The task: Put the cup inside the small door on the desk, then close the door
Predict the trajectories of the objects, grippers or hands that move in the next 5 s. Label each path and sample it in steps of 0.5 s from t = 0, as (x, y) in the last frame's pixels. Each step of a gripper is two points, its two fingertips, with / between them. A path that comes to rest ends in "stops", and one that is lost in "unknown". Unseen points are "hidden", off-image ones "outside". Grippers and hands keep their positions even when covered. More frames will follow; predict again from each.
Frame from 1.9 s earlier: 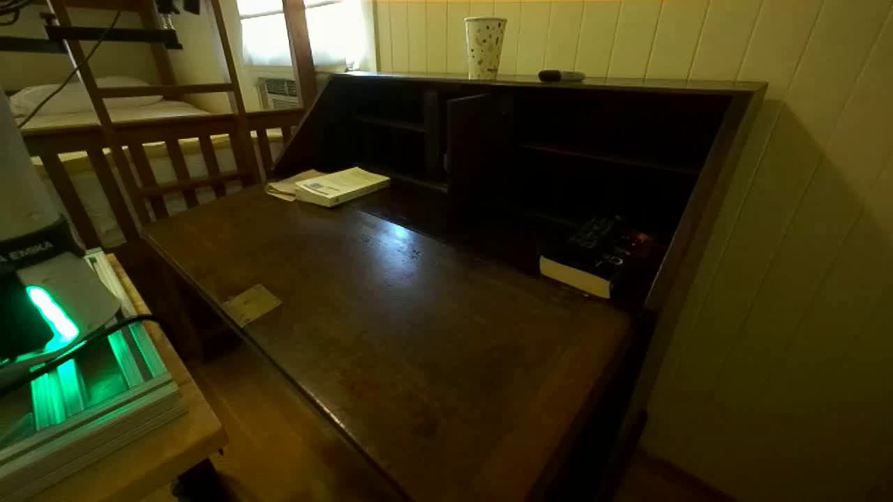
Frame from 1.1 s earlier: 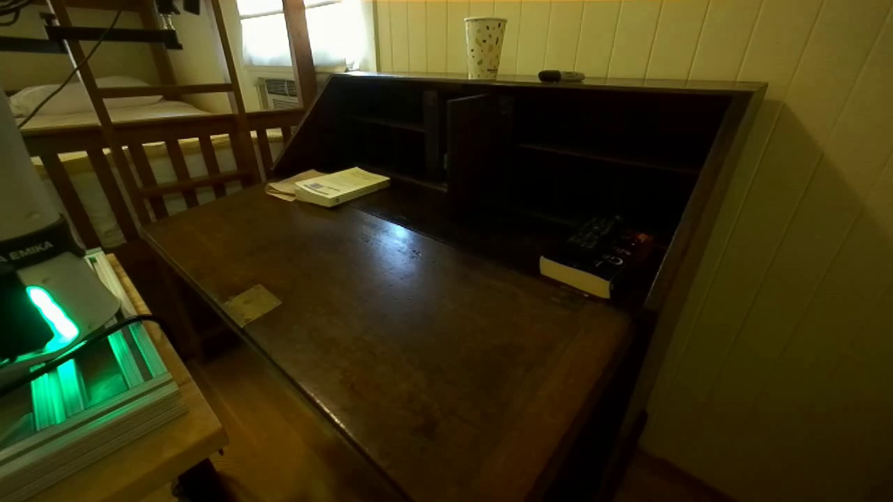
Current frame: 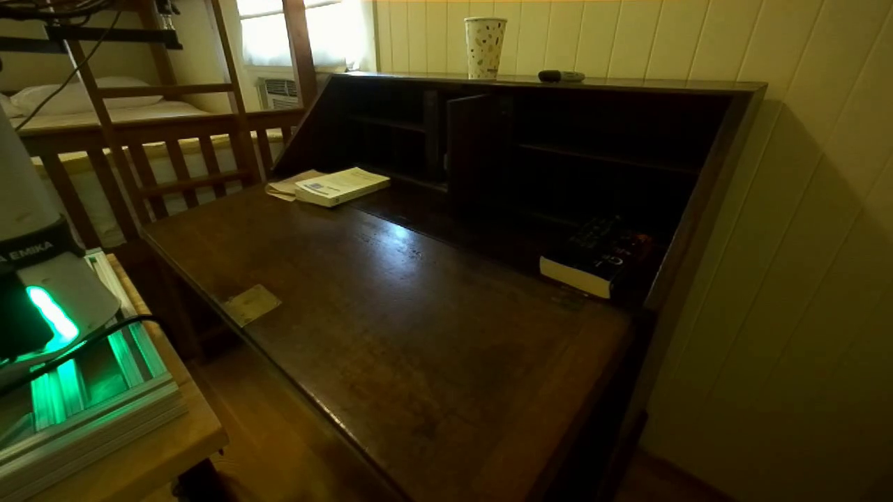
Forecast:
patterned paper cup: (484, 47) (484, 47) (484, 47) (484, 47) (484, 47) (484, 47) (484, 47) (484, 47) (484, 47) (477, 45) (451, 36)
gripper: outside outside outside outside outside outside (489, 4)/(470, 2) (498, 15)/(478, 11) (497, 28)/(484, 25) (491, 27)/(488, 27) (468, 12)/(467, 12)

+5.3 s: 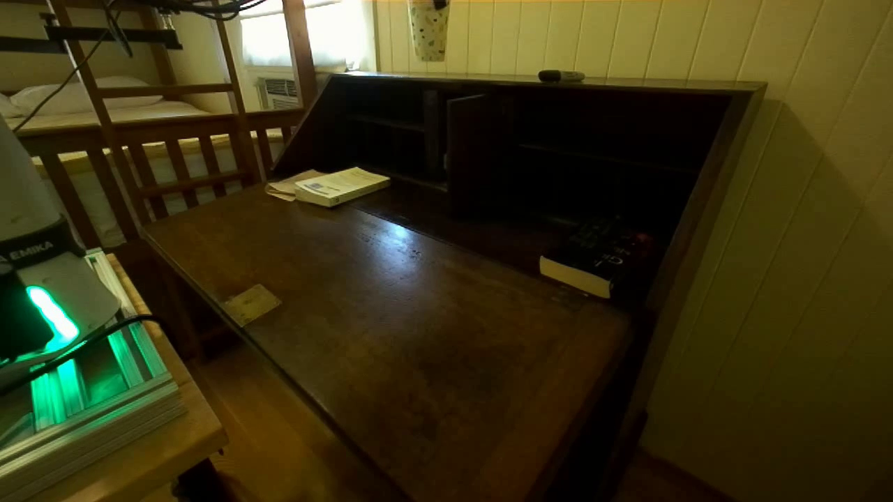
patterned paper cup: (428, 29) (396, 67) (404, 97) (416, 127) (430, 140) (442, 149) (450, 155) (456, 159) (459, 160) hidden hidden
gripper: (441, 8)/(441, 8) (407, 48)/(407, 48) (413, 88)/(413, 88) (428, 116)/(427, 116) (441, 129)/(440, 128) (452, 137)/(452, 137) (461, 145)/(461, 145) (465, 148)/(465, 147) (469, 149)/(469, 149) stops

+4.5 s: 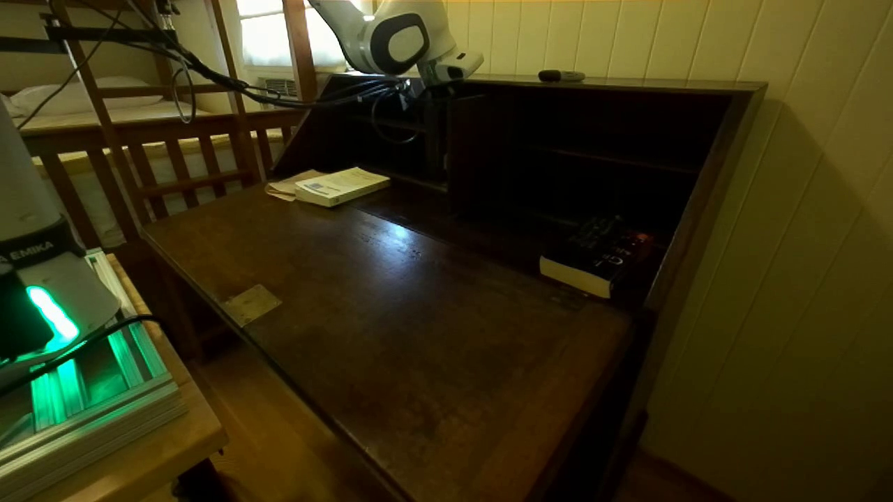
gripper: (471, 151)/(470, 150) (472, 154)/(468, 145) (470, 153)/(463, 137) (469, 152)/(461, 137) (463, 152)/(457, 136) (458, 135)/(453, 118) (447, 118)/(442, 103) (426, 100)/(421, 89) (424, 80)/(413, 73) (443, 82)/(421, 77) (460, 94)/(432, 89)

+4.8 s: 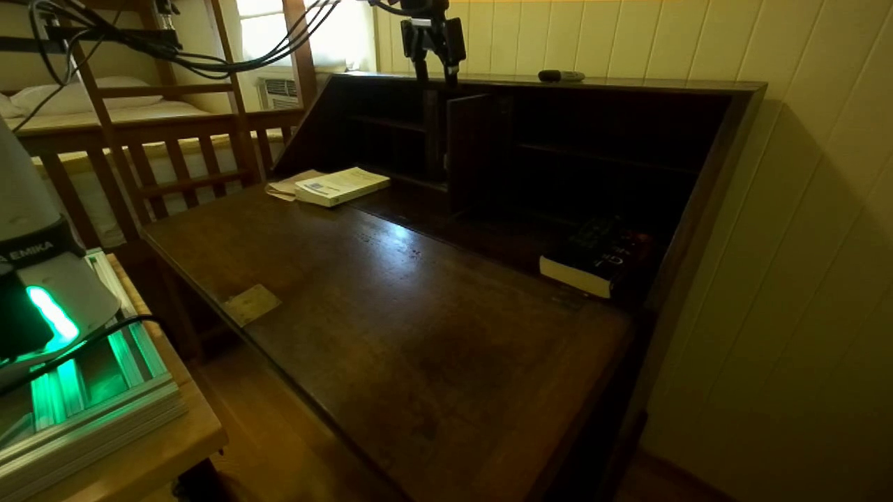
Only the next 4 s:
gripper: (452, 88)/(426, 84) (466, 103)/(438, 97) (453, 109)/(425, 98) (441, 106)/(412, 94) (443, 102)/(415, 92) (451, 102)/(424, 92) (445, 98)/(419, 86) (436, 79)/(411, 66) (436, 57)/(411, 50)

